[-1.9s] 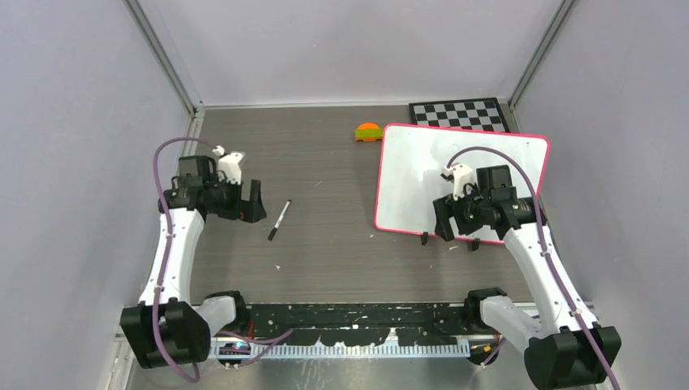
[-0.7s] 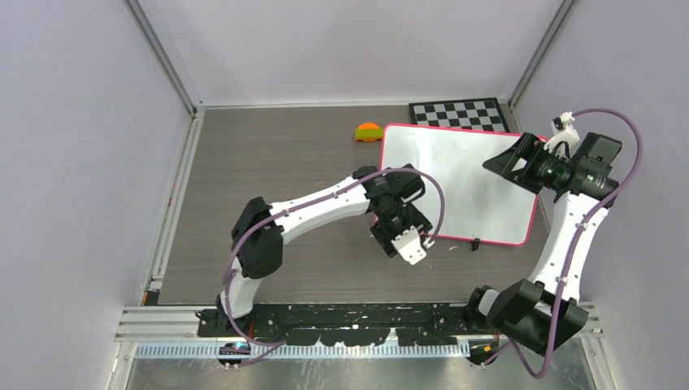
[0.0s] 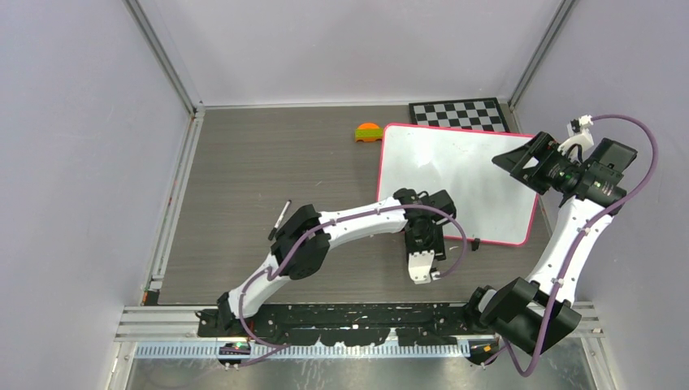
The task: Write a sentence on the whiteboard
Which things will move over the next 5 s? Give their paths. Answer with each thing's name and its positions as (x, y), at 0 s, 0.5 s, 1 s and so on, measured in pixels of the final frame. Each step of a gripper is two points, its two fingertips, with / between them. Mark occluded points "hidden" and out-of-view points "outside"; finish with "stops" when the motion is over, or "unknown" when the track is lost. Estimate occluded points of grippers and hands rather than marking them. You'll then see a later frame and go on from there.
red-framed whiteboard: (460, 183) (460, 182) (460, 180) (458, 178) (444, 177) (407, 170) (390, 169) stops
robot's left gripper: (437, 242)/(421, 245) (432, 242)/(423, 242) (425, 231)/(413, 231) (422, 229)/(418, 228) (408, 228)/(404, 228) (383, 231)/(379, 232) (381, 234)/(377, 235) (380, 234)/(376, 236) (386, 234)/(364, 248) (400, 224)/(378, 252) (265, 160)/(290, 184)
robot's right gripper: (495, 159)/(512, 172) (495, 158)/(511, 171) (494, 159)/(510, 172) (493, 160)/(509, 172) (492, 160)/(508, 172) (491, 160)/(506, 171) (490, 160)/(505, 171) (489, 160)/(505, 171) (489, 160)/(504, 171) (490, 157)/(507, 168) (449, 170)/(473, 169)

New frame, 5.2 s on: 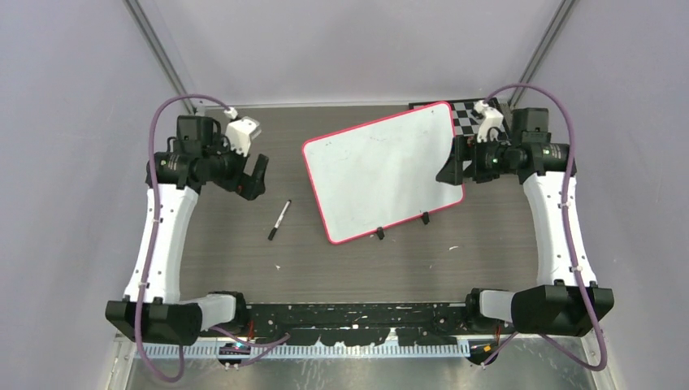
white marker pen: (280, 219) (279, 218) (279, 218) (289, 210) (307, 197) (327, 188) (356, 201) (358, 201) hidden hidden (363, 202)
black marker cap: (272, 234) (272, 233) (272, 232) (280, 224) (293, 211) (304, 199) hidden hidden hidden hidden hidden
robot's left gripper: (237, 173)/(266, 189) (256, 208)/(276, 212) (270, 221)/(281, 222) (269, 210)/(271, 210) (265, 165)/(266, 166) (330, 188)/(330, 190) (354, 203)/(354, 205) (356, 203)/(356, 205) (358, 198)/(358, 200) (359, 199)/(359, 201) (331, 177)/(338, 203)
robot's right gripper: (438, 177)/(463, 173) (435, 185)/(460, 179) (435, 187)/(460, 181) (435, 183)/(460, 177) (420, 174)/(438, 169) (383, 186)/(394, 184) (361, 194)/(369, 195) (360, 197)/(365, 198) (359, 202)/(364, 203) stops

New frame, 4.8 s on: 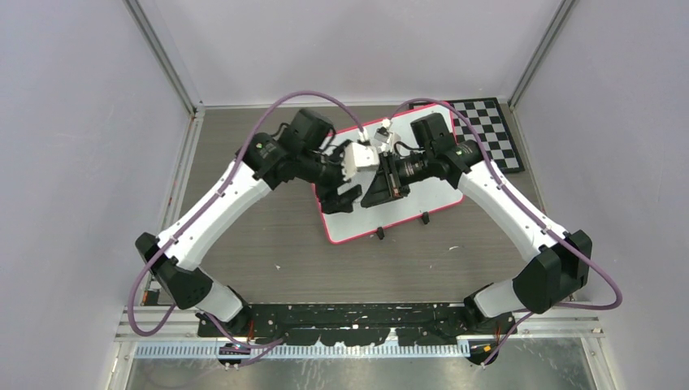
white marker pen: (364, 200) (360, 205) (366, 209) (363, 206) (363, 209) (363, 210) (364, 206) (385, 197) (406, 191) (409, 191) (403, 189)
black marker cap: hidden (342, 209) (349, 214) (348, 211) (349, 212) (348, 213) (344, 210) (296, 203) hidden hidden (256, 236)
robot's left gripper: (348, 181)/(353, 209) (338, 198)/(341, 219) (348, 217)/(348, 220) (348, 213)/(348, 216) (350, 215)/(350, 218) (349, 216)/(349, 219) (347, 216)/(348, 219) (292, 198)/(293, 201) (249, 219)/(252, 221) (247, 230)/(249, 232) (248, 232)/(257, 239)
robot's right gripper: (362, 205)/(364, 205) (368, 209)/(369, 208) (374, 213)/(374, 212) (369, 209)/(374, 202) (364, 211)/(367, 208) (364, 213)/(366, 211) (365, 210)/(366, 209) (389, 191)/(390, 191) (407, 190)/(410, 189) (406, 193)/(408, 192) (400, 191)/(403, 190)

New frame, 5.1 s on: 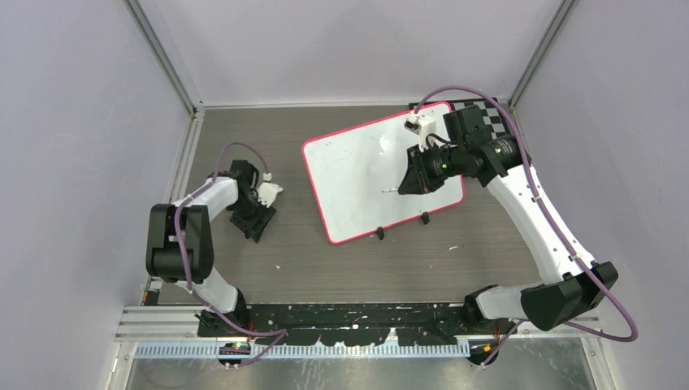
white marker pen: (403, 189) (398, 180) (367, 176) (351, 165) (343, 161) (335, 157) (334, 157) (337, 153) (342, 156) (346, 165) (346, 166)
robot's left gripper: (248, 232)/(258, 240) (250, 186)/(276, 200) (280, 166)/(299, 173) (304, 162)/(314, 162) (308, 153)/(312, 153) stops
robot's right gripper: (401, 190)/(403, 189) (396, 183)/(398, 181) (364, 178)/(366, 176) (342, 169)/(344, 167) (331, 163)/(333, 161) (327, 160)/(330, 158) (329, 157)/(331, 155) (333, 152)/(336, 150) (335, 157)/(338, 155) (340, 172)/(342, 170) (335, 173)/(337, 171)

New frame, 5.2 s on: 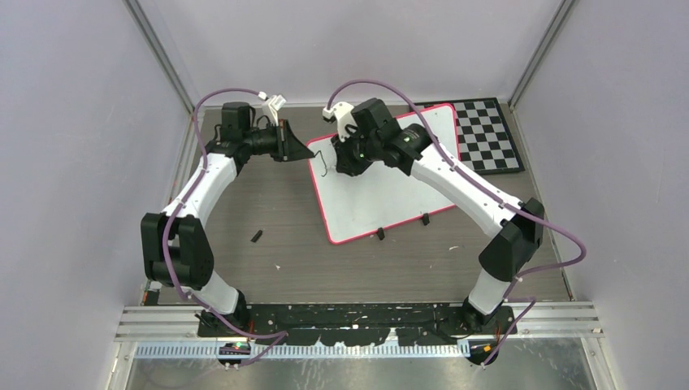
white marker pen: (347, 166) (352, 161) (349, 163) (352, 169) (354, 163) (355, 160) (358, 158) (360, 161) (363, 161) (364, 156) (360, 168)
robot's right gripper: (339, 168)/(342, 166) (345, 162)/(348, 160) (343, 165)/(345, 163) (349, 171)/(351, 169) (348, 161)/(351, 159) (346, 162)/(349, 160) (353, 160)/(355, 158) (353, 160)/(356, 157) (358, 167)/(360, 165) (357, 153)/(360, 151) (355, 173)/(357, 171)

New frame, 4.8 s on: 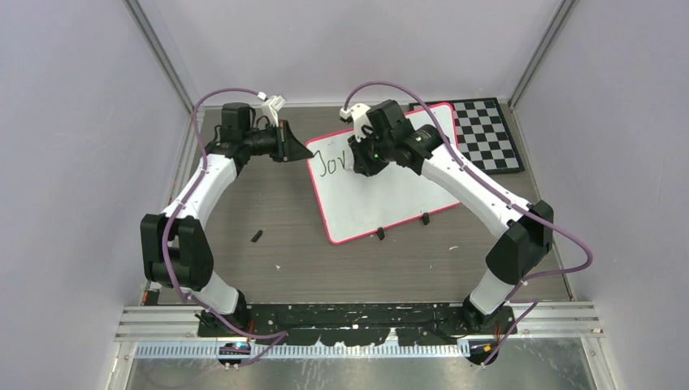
white marker pen: (363, 166) (352, 173) (366, 161) (376, 161) (375, 158) (371, 160) (371, 157) (372, 162) (372, 155) stops
robot's right gripper: (358, 169)/(360, 166) (346, 175)/(348, 173) (371, 157)/(373, 155) (375, 164)/(377, 162) (372, 161)/(375, 160) (366, 161)/(368, 159) (367, 158)/(370, 156) (367, 166)/(370, 164) (367, 154)/(369, 153) (365, 155)/(368, 153) (373, 150)/(375, 148)

